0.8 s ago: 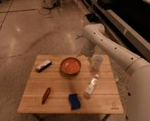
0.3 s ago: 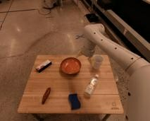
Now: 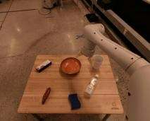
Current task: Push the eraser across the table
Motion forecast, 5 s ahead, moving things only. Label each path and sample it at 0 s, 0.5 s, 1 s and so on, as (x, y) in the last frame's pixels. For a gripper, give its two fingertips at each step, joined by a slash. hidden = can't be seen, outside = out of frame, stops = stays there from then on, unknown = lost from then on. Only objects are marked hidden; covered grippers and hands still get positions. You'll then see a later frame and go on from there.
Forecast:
robot's right gripper: (89, 66)/(75, 58) (89, 66)/(75, 58) (89, 66)/(75, 58) (87, 65)/(73, 57) (77, 63)/(63, 55) (72, 60)/(58, 53) (67, 59)/(54, 52) (62, 57)/(49, 50) (58, 57)/(46, 50) (52, 56)/(47, 54) (48, 56)/(47, 56)

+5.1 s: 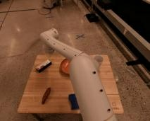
black and white eraser: (44, 66) (44, 66) (44, 66) (44, 66) (44, 66) (44, 66) (43, 67) (41, 68) (39, 70) (36, 72) (32, 76)
robot's right gripper: (47, 57)/(46, 56) (45, 57)/(44, 57) (47, 58)/(46, 58) (49, 58)/(48, 58) (48, 59)/(47, 59) (50, 60)/(50, 59) (49, 61)/(48, 60) (46, 62)/(45, 62) (44, 64)/(43, 64) (40, 67)/(39, 67) (37, 70)/(36, 70)

